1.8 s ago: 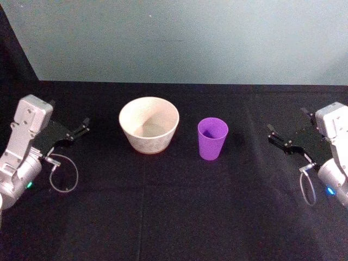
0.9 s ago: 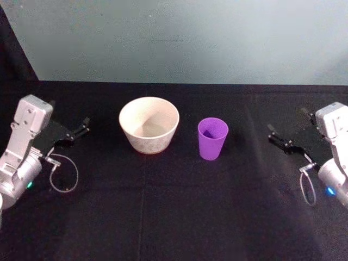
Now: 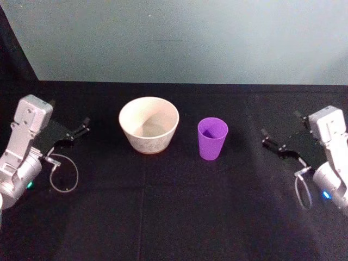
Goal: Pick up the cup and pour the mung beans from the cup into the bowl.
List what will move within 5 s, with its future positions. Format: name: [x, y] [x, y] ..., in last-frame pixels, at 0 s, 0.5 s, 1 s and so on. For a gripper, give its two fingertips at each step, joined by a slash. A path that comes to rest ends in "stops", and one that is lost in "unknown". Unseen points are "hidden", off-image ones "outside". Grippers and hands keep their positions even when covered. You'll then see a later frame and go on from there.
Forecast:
purple plastic cup: [212, 138] [212, 138] [212, 138] [212, 138] [212, 138] [213, 137] [213, 135] [214, 134] [216, 119] [218, 111] [218, 110]
robot's right gripper: [263, 131]/[294, 114] [216, 158]/[242, 137] [203, 151]/[230, 133] [194, 141]/[221, 126] [194, 138]/[221, 124] [192, 137]/[219, 123] [195, 136]/[215, 125] [195, 133]/[215, 123] [197, 113]/[219, 102] [199, 107]/[221, 96] [199, 107]/[220, 96]

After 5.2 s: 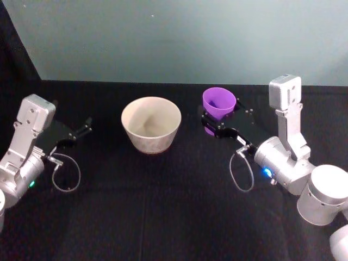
purple plastic cup: [218, 110] [217, 110] [215, 110] [215, 110] [215, 110] [215, 110] [215, 110] [215, 110] [213, 108] [201, 101] [181, 97]
robot's right gripper: [199, 107]/[220, 96] [199, 107]/[220, 96] [199, 107]/[220, 96] [199, 107]/[220, 96] [199, 107]/[220, 96] [199, 107]/[220, 96] [199, 107]/[220, 96] [199, 107]/[220, 96] [198, 107]/[219, 95] [183, 101]/[204, 83] [162, 103]/[177, 80]

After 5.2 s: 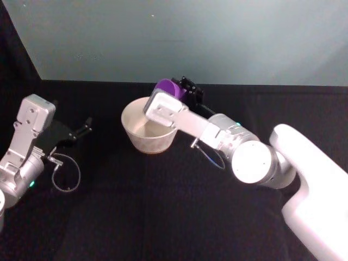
green mung beans: hidden hidden hidden hidden hidden hidden hidden [160, 109] [158, 112] [153, 120] [151, 125]
robot's right gripper: [158, 106]/[170, 81] [158, 104]/[166, 79] [158, 103]/[162, 78] [159, 106]/[160, 82] [164, 107]/[163, 84] [163, 108]/[161, 85] [163, 108]/[160, 86] [162, 108]/[158, 86] [163, 107]/[158, 85] [161, 107]/[156, 86] [161, 108]/[155, 86]

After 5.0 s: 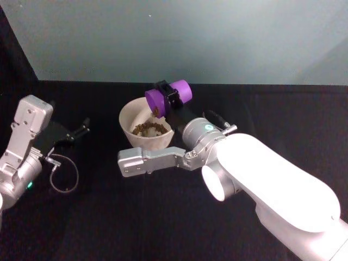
purple plastic cup: [168, 98] [168, 99] [167, 99] [168, 98] [169, 98] [169, 97] [168, 97] [168, 96] [163, 96] [159, 95] [175, 75]
robot's right gripper: [161, 108]/[155, 86] [160, 109]/[154, 88] [160, 108]/[153, 88] [160, 108]/[153, 87] [160, 107]/[153, 87] [161, 107]/[153, 87] [162, 107]/[153, 87] [162, 106]/[150, 88] [162, 105]/[146, 92] [159, 103]/[142, 90] [164, 82]/[167, 58]

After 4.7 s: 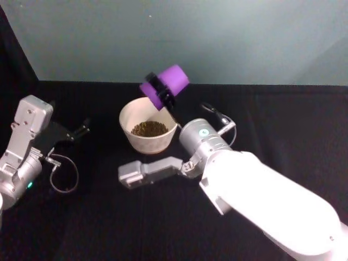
purple plastic cup: [164, 87] [182, 66] [203, 69] [209, 91] [210, 107] [213, 117] [211, 123] [213, 123] [216, 123] stops
robot's right gripper: [160, 95]/[147, 79] [173, 71]/[186, 47] [190, 67]/[213, 50] [194, 91]/[215, 78] [195, 105]/[214, 94] [199, 114]/[218, 104] [195, 119]/[217, 106] [195, 116]/[220, 101] [197, 101]/[224, 86] [209, 91]/[237, 77] [238, 87]/[268, 78]

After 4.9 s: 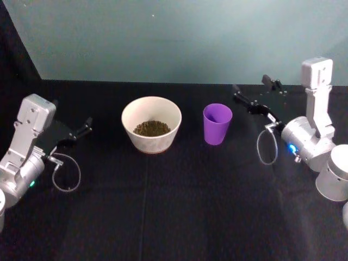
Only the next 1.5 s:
robot's right gripper: [234, 87]/[263, 77] [246, 97]/[276, 89] [247, 105]/[277, 97] [249, 102]/[280, 94]

